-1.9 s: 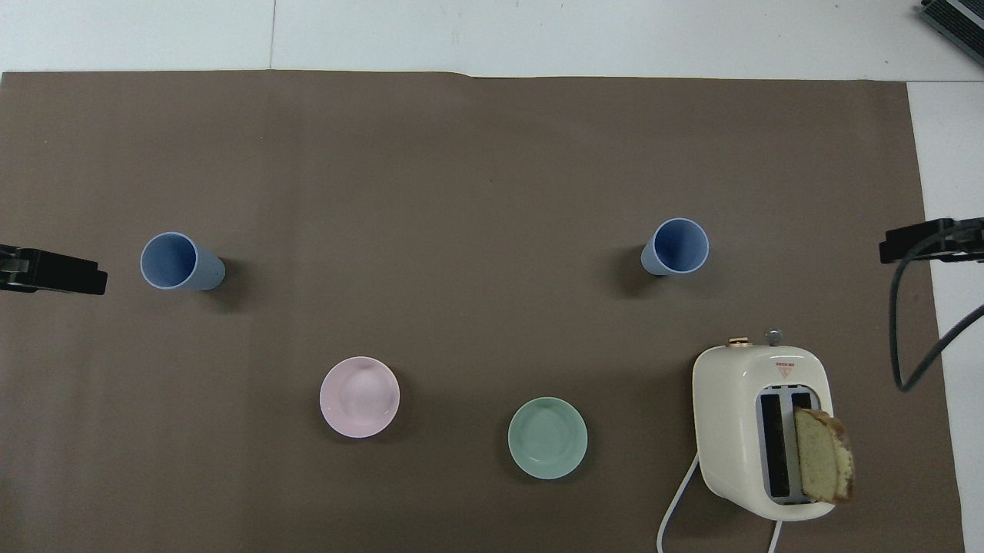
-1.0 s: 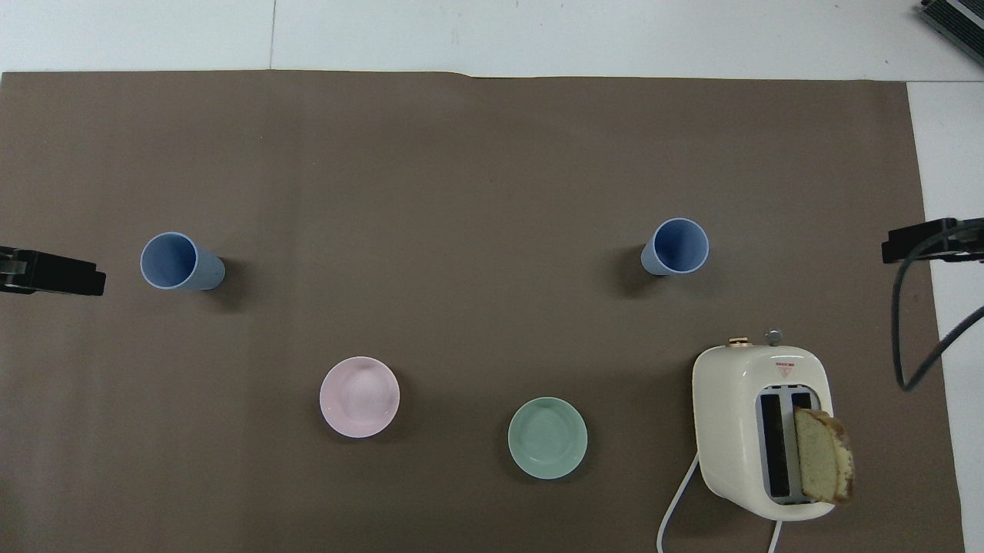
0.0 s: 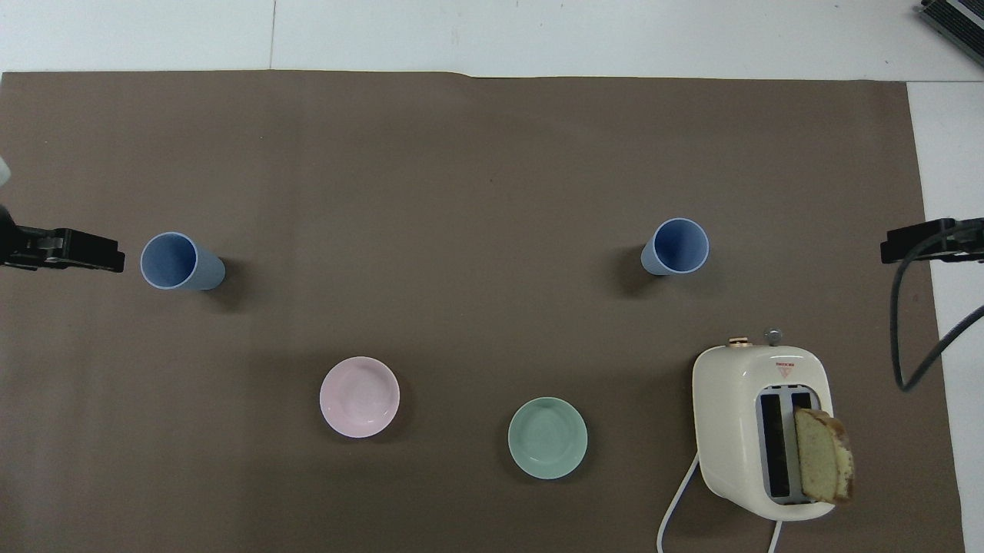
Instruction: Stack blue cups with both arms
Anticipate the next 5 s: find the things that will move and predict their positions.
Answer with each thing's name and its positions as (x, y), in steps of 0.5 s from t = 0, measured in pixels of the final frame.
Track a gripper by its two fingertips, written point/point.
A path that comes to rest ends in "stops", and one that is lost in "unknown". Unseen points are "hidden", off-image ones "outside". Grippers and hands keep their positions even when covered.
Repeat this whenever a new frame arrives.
blue cup: (181, 263) (181, 263) (181, 263) (182, 259) (209, 243) (322, 231) (433, 253) (448, 263) (454, 275) (455, 283) (455, 284)
robot's left gripper: (112, 257)/(31, 258) (122, 244)/(55, 253) (160, 258)/(101, 269) (162, 266)/(140, 270) (164, 241)/(161, 241) (299, 238)/(296, 239) (408, 258)/(406, 259) (426, 266)/(423, 266) (433, 279)/(431, 279) (432, 287)/(429, 287) (431, 262)/(385, 275)
robot's right gripper: (979, 251)/(889, 252) (979, 251)/(888, 252) (978, 251)/(888, 252) (977, 251)/(887, 252) (976, 251)/(886, 253) (976, 251)/(886, 253) (976, 251)/(885, 253) (976, 251)/(885, 253) (975, 252)/(885, 254) (975, 252)/(884, 254) (952, 249)/(866, 251)

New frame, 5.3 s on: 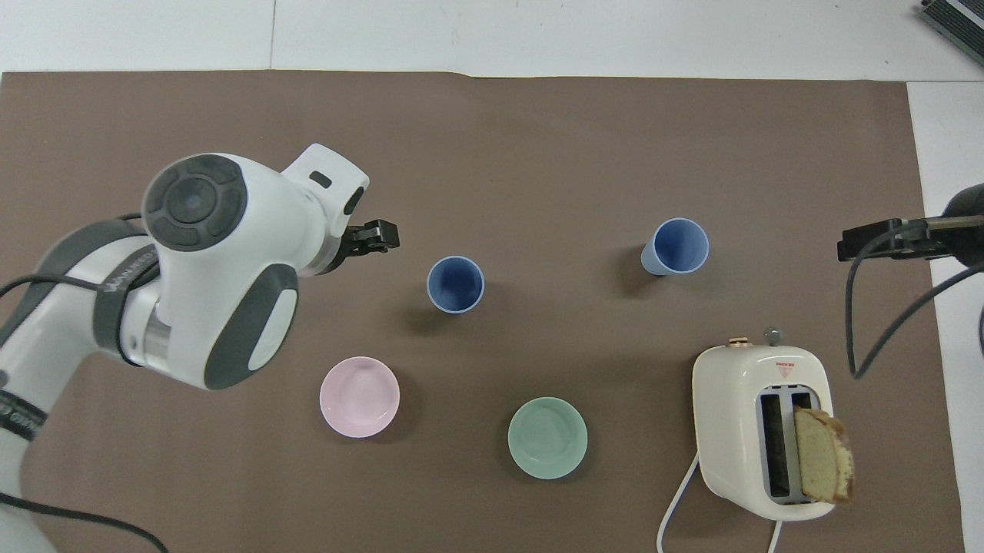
blue cup: (675, 247) (675, 247) (675, 247) (675, 247) (675, 247) (675, 245) (643, 233) (568, 233) (520, 247) (478, 262) (455, 267)
robot's left gripper: (376, 242)/(313, 255) (258, 254)/(185, 256) (180, 258)/(107, 254) (125, 259)/(38, 254) (107, 279)/(16, 273) (84, 285)/outside stops
robot's right gripper: (925, 248)/(844, 250) (820, 222)/(753, 227) (769, 215)/(710, 221) (735, 233)/(680, 241) (726, 239)/(678, 246) (698, 243)/(693, 243) (689, 229)/(686, 230) (598, 234)/(595, 234) (525, 263)/(522, 263) (491, 277)/(488, 277) (489, 269)/(486, 269)

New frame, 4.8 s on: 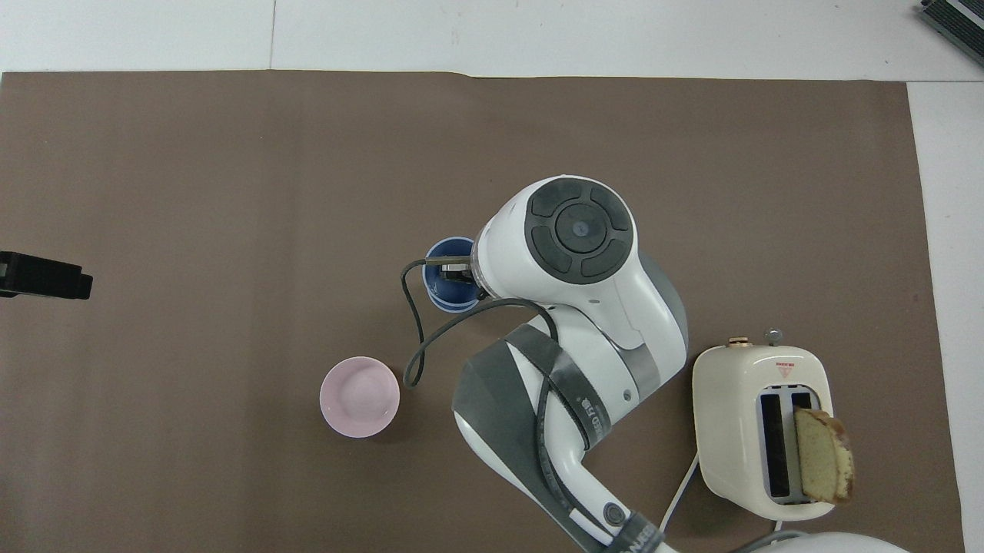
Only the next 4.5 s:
robot's right gripper: (489, 276)/(486, 276) (488, 270)/(485, 269) (490, 272)/(487, 272) (485, 273)/(482, 273) (506, 275)/(465, 273) (549, 253)/(488, 247) (647, 222)/(580, 219) (716, 209)/(645, 205) (788, 203)/(713, 203) (896, 219)/(815, 218)

